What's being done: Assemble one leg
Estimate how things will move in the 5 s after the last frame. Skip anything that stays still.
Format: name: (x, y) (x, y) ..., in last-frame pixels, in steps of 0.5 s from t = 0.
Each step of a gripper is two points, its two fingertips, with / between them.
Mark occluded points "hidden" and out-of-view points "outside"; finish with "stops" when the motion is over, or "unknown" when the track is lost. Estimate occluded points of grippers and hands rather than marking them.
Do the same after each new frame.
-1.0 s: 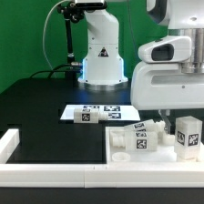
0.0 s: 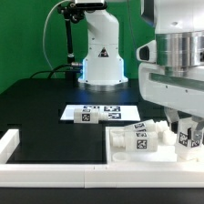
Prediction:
gripper: (179, 133)/(192, 138) (178, 133)/(194, 140) (176, 133)/outside (174, 135)/outside (182, 135)/(200, 137) (185, 135)/(197, 139) (188, 134)/(197, 141) (177, 134)/outside (169, 136)/outside (171, 137)/outside (178, 137)/(195, 139)

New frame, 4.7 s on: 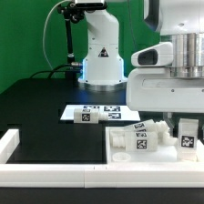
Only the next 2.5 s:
gripper: (179, 137)/(198, 138) (178, 136)/(193, 139) (183, 134)/(189, 140) (186, 134)/(187, 140) (189, 128)/(190, 140) (190, 107)/(195, 115)

